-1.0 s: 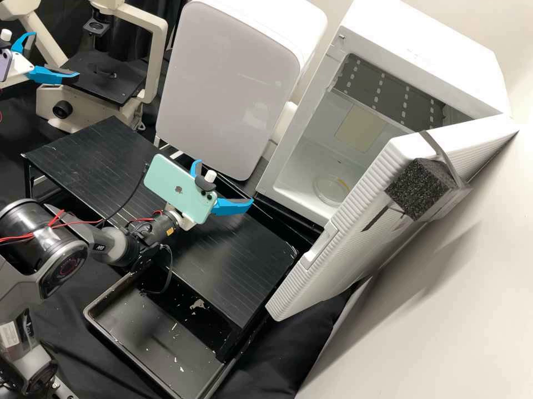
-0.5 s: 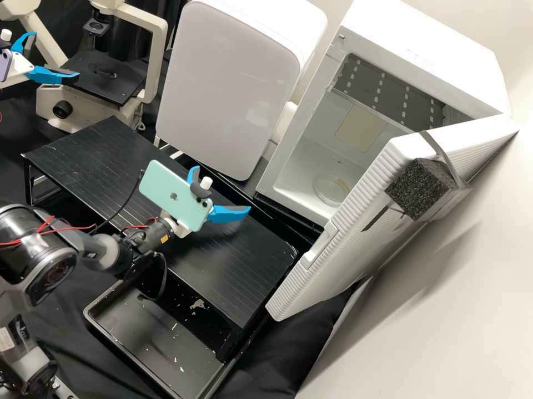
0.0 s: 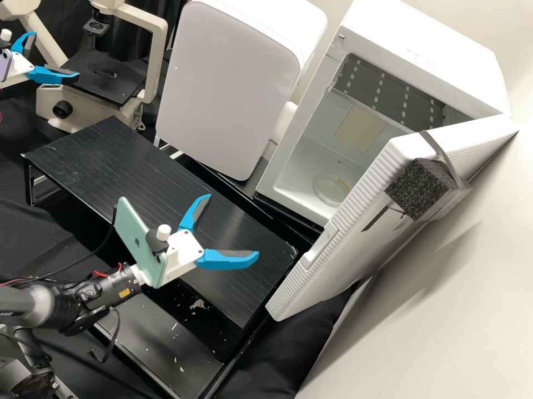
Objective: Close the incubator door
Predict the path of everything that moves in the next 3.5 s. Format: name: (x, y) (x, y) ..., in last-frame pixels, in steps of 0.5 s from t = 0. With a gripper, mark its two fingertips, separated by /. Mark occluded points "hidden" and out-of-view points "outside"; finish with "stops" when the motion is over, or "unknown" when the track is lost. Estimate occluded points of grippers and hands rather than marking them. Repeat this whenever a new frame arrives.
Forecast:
white incubator door with foam handle: (388, 213) (388, 213) (388, 213) (383, 202) (377, 191) (373, 181) (370, 176) (368, 173)
robot's right gripper: (249, 273)/(209, 208) (262, 337)/(244, 255) (288, 357)/(274, 276) (292, 343)/(273, 263) (281, 309)/(252, 232) (260, 249)/(212, 180) (264, 256)/(221, 193) (276, 238)/(230, 183)

